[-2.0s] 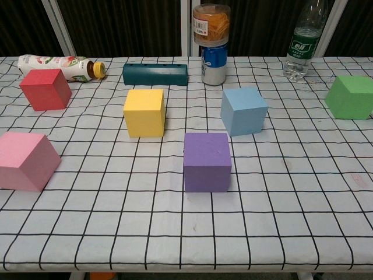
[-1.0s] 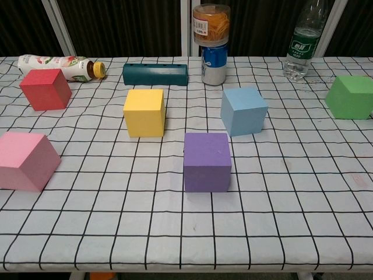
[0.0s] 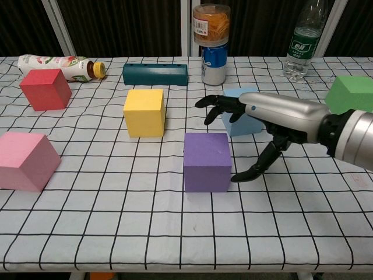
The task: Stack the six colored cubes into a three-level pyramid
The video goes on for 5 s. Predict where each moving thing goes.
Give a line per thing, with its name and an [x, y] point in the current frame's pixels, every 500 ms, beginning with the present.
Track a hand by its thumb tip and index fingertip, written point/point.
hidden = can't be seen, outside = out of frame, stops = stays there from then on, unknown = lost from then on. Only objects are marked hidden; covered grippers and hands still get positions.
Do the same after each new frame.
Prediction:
purple cube: [207, 162] [201, 141] [200, 96] [197, 98] [186, 107] [180, 110] [178, 113] stops
right robot hand: [232, 179]/[196, 105] [209, 158]/[176, 92] [207, 110]/[180, 49] [204, 109]/[179, 56] [192, 117]/[170, 65] [185, 120]/[164, 69] [183, 122]/[162, 72] [182, 123]/[161, 72] [181, 123]/[159, 73] [185, 122]/[162, 75] [187, 121]/[164, 73]

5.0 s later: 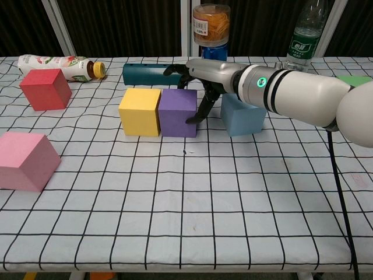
red cube: [46, 89] [46, 89] [46, 89] [46, 89] [46, 89] [46, 89] [46, 89] [46, 89] [46, 89] [51, 84] [74, 94]
left robot hand: outside outside outside outside outside outside outside [17, 92]/[34, 56] [30, 93]/[43, 64] [43, 89]/[51, 63] [65, 100]/[76, 71]
right robot hand: [187, 121]/[164, 73] [183, 120]/[162, 72] [182, 122]/[161, 74] [182, 122]/[160, 75] [194, 115]/[171, 65] [254, 94]/[230, 36] [294, 75]/[272, 5] outside outside outside outside

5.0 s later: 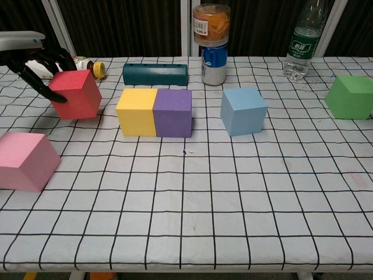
purple cube: [173, 113] [173, 113] [176, 113] [177, 113] [179, 113] [180, 112] [182, 111] stops
yellow cube: [138, 112] [138, 112] [141, 111] [142, 112] [143, 113] [144, 112] [147, 111] stops
red cube: [74, 94] [92, 106] [104, 111] [106, 113] [108, 113] [109, 113] [112, 113] [114, 112] stops
left robot hand: [65, 100]/[76, 71] [86, 112]/[93, 81] [99, 117]/[105, 87] [101, 119]/[108, 90] [104, 120]/[112, 90] [104, 120]/[112, 90] [107, 119]/[116, 89] [109, 120]/[122, 86] [108, 117]/[124, 75] [103, 115]/[121, 68] [103, 117]/[122, 75]

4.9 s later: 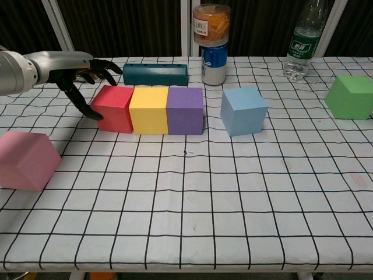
pink cube: [23, 162] [23, 162] [23, 162] [23, 162] [23, 162] [23, 162] [23, 162] [23, 162] [22, 158] [30, 107] [79, 64]
left robot hand: [102, 118]/[122, 73] [107, 115]/[123, 82] [112, 113]/[124, 85] [112, 116]/[126, 85] [110, 116]/[126, 78] [75, 95]/[92, 48] [8, 116]/[28, 69] [0, 155]/[31, 103] [14, 168]/[40, 123] [33, 116]/[44, 76] [85, 67]/[93, 32]

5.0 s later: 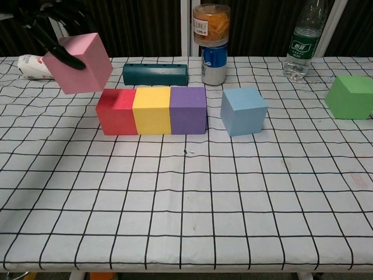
pink cube: [79, 64] [115, 70] [125, 79] [125, 79] [126, 77] [130, 73] [132, 81] stops
left robot hand: [85, 67]/[93, 32] [124, 72]/[128, 36] [129, 79]/[139, 42] [122, 84]/[135, 35] [123, 83]/[138, 37] [132, 76]/[141, 40] [135, 85]/[145, 47] [133, 85]/[142, 40] [132, 89]/[145, 43] [115, 85]/[126, 36] [49, 51]/[30, 8]

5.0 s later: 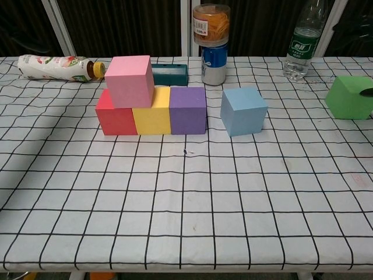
light blue cube: [244, 111] [244, 111] [242, 109] [245, 70] [198, 66] [184, 72] [173, 76] [169, 78] [168, 80] stops
right robot hand: [361, 93]/[334, 28] [273, 114]/[244, 60] [250, 118]/[223, 75] [253, 78]/[234, 26] [202, 73]/[185, 27] [187, 79]/[171, 32] [175, 84]/[160, 36] [172, 86]/[156, 39] [171, 88]/[154, 43] stops

